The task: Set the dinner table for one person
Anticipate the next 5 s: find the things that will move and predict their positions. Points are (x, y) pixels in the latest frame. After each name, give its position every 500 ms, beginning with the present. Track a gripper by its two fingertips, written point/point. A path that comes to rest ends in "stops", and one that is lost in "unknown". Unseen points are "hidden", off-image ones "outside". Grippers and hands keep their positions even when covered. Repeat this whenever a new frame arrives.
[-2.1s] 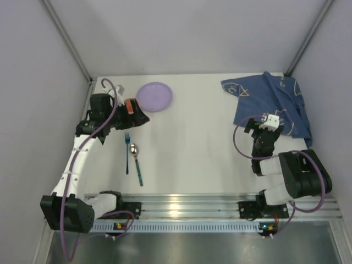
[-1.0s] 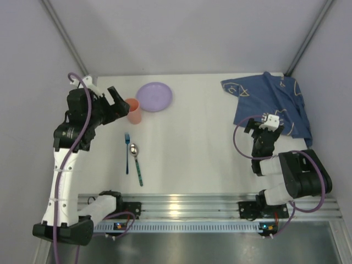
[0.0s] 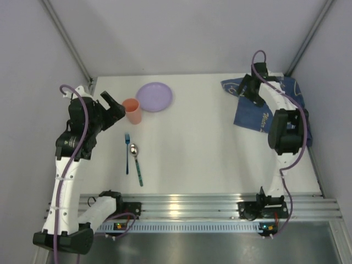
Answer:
blue cloth placemat: (271, 103) (270, 103) (269, 104) (251, 120) (228, 141) (220, 148) stops
orange cup: (132, 111) (132, 111) (132, 111) (132, 111) (132, 111) (132, 111) (132, 111) (132, 111) (133, 111) (156, 102) (182, 111)
robot's left gripper: (106, 119)/(123, 107) (103, 119)/(121, 108) (103, 119)/(121, 108) (101, 120)/(120, 110) (96, 121)/(117, 112) (94, 123)/(115, 113) (109, 117)/(128, 108) (114, 112)/(130, 105) (123, 109)/(123, 109) (142, 98)/(142, 98) (174, 103)/(174, 103)
robot's right gripper: (239, 96)/(255, 104) (234, 113)/(246, 118) (239, 115)/(239, 115) (213, 152)/(213, 152) (178, 163)/(178, 163) (169, 172)/(186, 166) (194, 143)/(213, 140) (208, 149)/(227, 149) (212, 150)/(231, 151) (186, 110)/(203, 113) (182, 107)/(194, 110)

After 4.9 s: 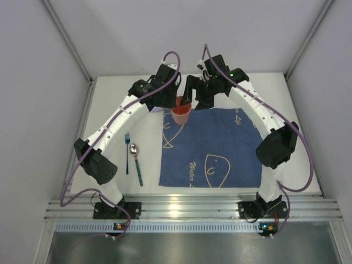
orange cup: (181, 111) (185, 117) (218, 109) (244, 110) (248, 106) stops
purple plate: (155, 97) hidden hidden (155, 97) (155, 97) (155, 97) (155, 97) (155, 97) (156, 97) (162, 96) (167, 91)
robot's left gripper: (171, 104)/(171, 104) (176, 103)/(184, 105) (154, 107)/(173, 108) (146, 111)/(166, 111) (143, 110)/(162, 109) (139, 108)/(158, 106) (140, 104)/(158, 101) (137, 107)/(151, 100) (140, 112)/(150, 106) (146, 105)/(146, 105) (144, 91)/(144, 91)
robot's right gripper: (181, 105)/(195, 109) (194, 116)/(194, 116) (239, 106)/(240, 106) (257, 111)/(258, 111) (256, 109)/(257, 109) (249, 111)/(261, 115) (252, 100)/(271, 107) (248, 111)/(267, 121) (254, 137)/(273, 148) (256, 142)/(276, 154) (255, 141)/(275, 152)

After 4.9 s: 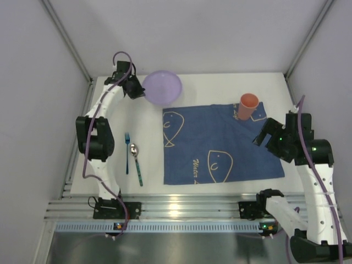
purple plate: (162, 88) (195, 114) (221, 141) (221, 146) stops
green-handled spoon: (136, 163) (136, 163) (136, 163) (136, 163) (136, 163) (136, 163) (149, 148) (181, 108) (193, 104) (205, 112) (233, 127)
robot's left gripper: (144, 94)/(144, 94) (179, 124)/(179, 124) (201, 137)/(201, 137) (184, 131)/(194, 131) (131, 162)/(139, 157) (133, 167)/(139, 163) (140, 158)/(140, 157) (177, 99)/(177, 98) (196, 106)/(197, 106) (195, 111)/(196, 110) (165, 124)/(175, 121)
robot's right gripper: (255, 141)/(275, 153) (254, 141)/(274, 152) (254, 142)/(274, 153) (251, 142)/(271, 152) (244, 138)/(263, 147) (243, 137)/(262, 146) (243, 136)/(262, 144) (196, 134)/(214, 133) (192, 127)/(205, 126) (198, 128)/(198, 128) (233, 136)/(233, 136)

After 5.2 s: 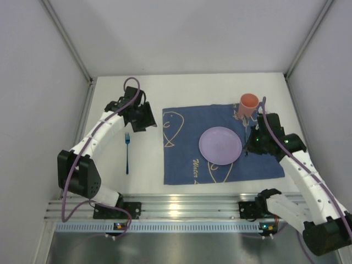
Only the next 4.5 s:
green-handled spoon: (246, 134) (248, 141) (251, 146) stops
blue fork: (127, 153) (127, 153) (127, 153) (127, 153) (128, 152) (137, 149) (173, 140) (183, 144) stops
robot's left gripper: (146, 130)/(156, 126) (142, 132)/(152, 128) (139, 134)/(149, 130) (125, 144)/(134, 139) (126, 153)/(130, 151) (134, 146)/(134, 146) (176, 141)/(176, 141) (180, 143)/(187, 142) (162, 126)/(171, 125) (115, 140)/(129, 137)
robot's right gripper: (246, 148)/(246, 148) (247, 152)/(248, 152) (246, 152)/(262, 157) (246, 141)/(263, 147) (242, 140)/(257, 146) (241, 137)/(256, 143) (238, 139)/(254, 145) (239, 142)/(256, 148) (242, 126)/(260, 132) (258, 130)/(274, 142)

